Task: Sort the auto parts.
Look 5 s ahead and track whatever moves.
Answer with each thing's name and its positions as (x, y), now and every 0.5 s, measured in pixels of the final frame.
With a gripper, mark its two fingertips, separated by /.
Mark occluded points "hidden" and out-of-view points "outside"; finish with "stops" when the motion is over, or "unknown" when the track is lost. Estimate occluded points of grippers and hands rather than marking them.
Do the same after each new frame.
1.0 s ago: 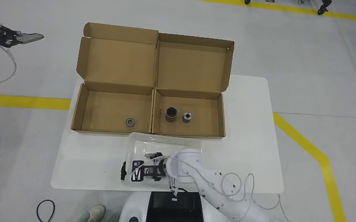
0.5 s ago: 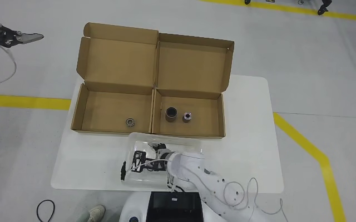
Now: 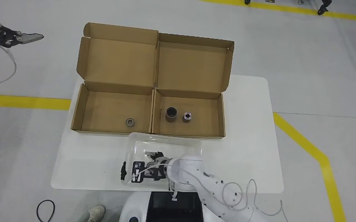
tapered roller bearing: (151, 164) (151, 163) (151, 162) (149, 151) (147, 137) (145, 119) (143, 101) (135, 94) (120, 104) (123, 123) hidden
robot's right gripper: (148, 179)/(150, 153) (148, 176)/(149, 157) (150, 169)/(151, 163) (143, 158)/(144, 153) (143, 145)/(146, 139) (135, 137)/(137, 128) (140, 105)/(143, 94) (131, 106)/(134, 94) (117, 115)/(119, 105) (119, 131)/(121, 125) (118, 124)/(119, 119)

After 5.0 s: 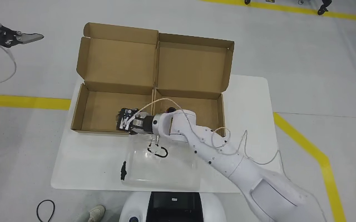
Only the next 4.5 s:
robot's right gripper: (118, 124)/(119, 119) (124, 116)/(126, 111) (130, 116)/(132, 111) (125, 114)/(130, 103) (109, 120)/(120, 91) (111, 123)/(124, 90) (134, 130)/(154, 96) (163, 139)/(189, 108) (183, 147)/(215, 119) (212, 155)/(253, 138)

